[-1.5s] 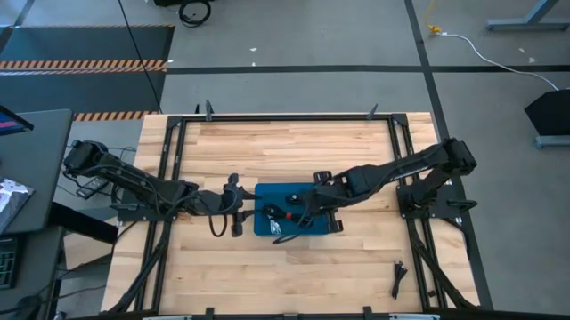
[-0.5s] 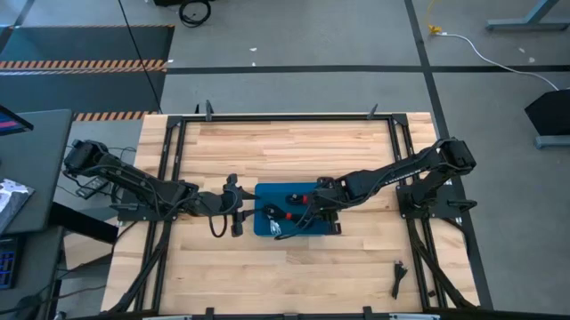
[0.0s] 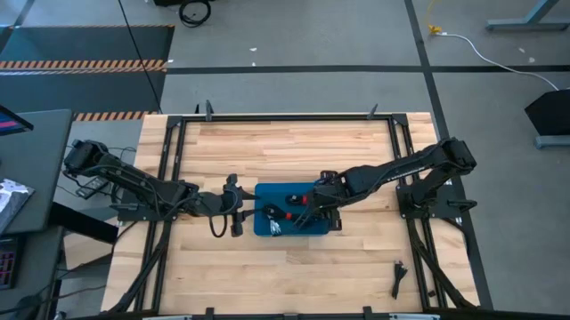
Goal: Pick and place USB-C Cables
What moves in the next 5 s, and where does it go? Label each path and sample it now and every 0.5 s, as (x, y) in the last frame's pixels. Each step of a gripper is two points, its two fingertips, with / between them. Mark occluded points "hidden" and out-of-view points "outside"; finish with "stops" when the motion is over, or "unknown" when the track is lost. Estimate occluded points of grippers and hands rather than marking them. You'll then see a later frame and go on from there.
bundled black USB-C cable: (398, 278) (398, 278) (398, 278) (398, 278) (398, 278) (398, 278) (398, 278) (398, 278) (396, 278) (392, 277) (386, 269)
robot's left gripper: (261, 198)/(262, 209) (260, 199)/(262, 209) (260, 199)/(262, 210) (260, 199)/(261, 210) (260, 203)/(260, 214) (259, 208)/(259, 219) (259, 208)/(259, 219) (258, 212)/(258, 223) stops
robot's right gripper: (320, 214)/(320, 200) (357, 227)/(362, 214) (365, 240)/(373, 228) (386, 262)/(399, 253) (396, 271)/(410, 265) (398, 278)/(411, 274) (396, 285)/(408, 281) (394, 283)/(406, 280) (396, 280)/(408, 277) (387, 275)/(396, 272) (383, 271)/(386, 269)

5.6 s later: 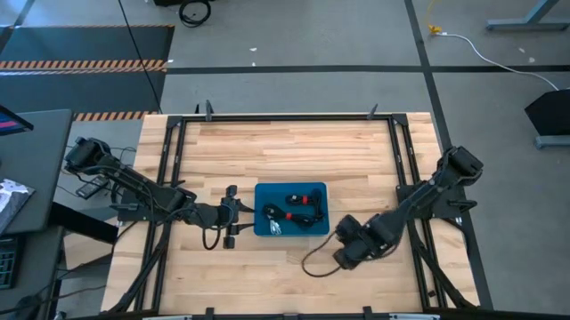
robot's left gripper: (258, 212)/(258, 224) (258, 212)/(258, 224) (258, 212)/(258, 224) (258, 212)/(258, 224) (257, 212)/(257, 224) (263, 210)/(262, 222) (273, 185)/(274, 197) (275, 173)/(275, 184) (273, 174)/(274, 185) (268, 175)/(269, 186) (235, 172)/(236, 182)
robot's right gripper: (352, 248)/(353, 246) (319, 219)/(320, 218) (300, 204)/(301, 202) (295, 204)/(298, 199) (295, 206)/(299, 199) (279, 210)/(279, 200) (291, 204)/(290, 193) (308, 193)/(307, 182) (302, 187)/(300, 177) (310, 186)/(309, 176) (328, 181)/(327, 173)

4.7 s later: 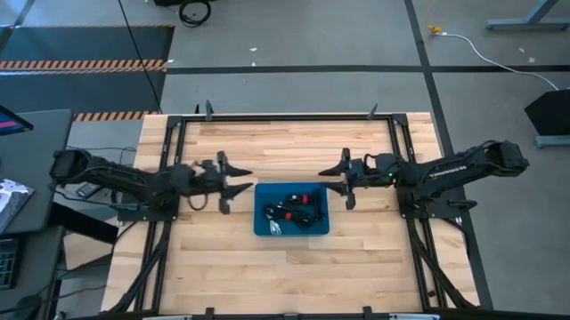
robot's left gripper: (255, 173)/(256, 184) (233, 173)/(234, 183) (229, 174)/(230, 183) (228, 176)/(229, 185) (226, 178)/(227, 187) (224, 178)/(224, 187) (223, 180)/(223, 189) (223, 179)/(223, 189) (223, 187)/(223, 187) stops
robot's right gripper: (318, 183)/(318, 174) (334, 182)/(334, 173) (342, 185)/(342, 177) (345, 187)/(344, 178) (348, 187)/(347, 179) (351, 188)/(350, 180) (354, 188)/(353, 180) (353, 187)/(353, 180) (353, 186)/(353, 185) stops

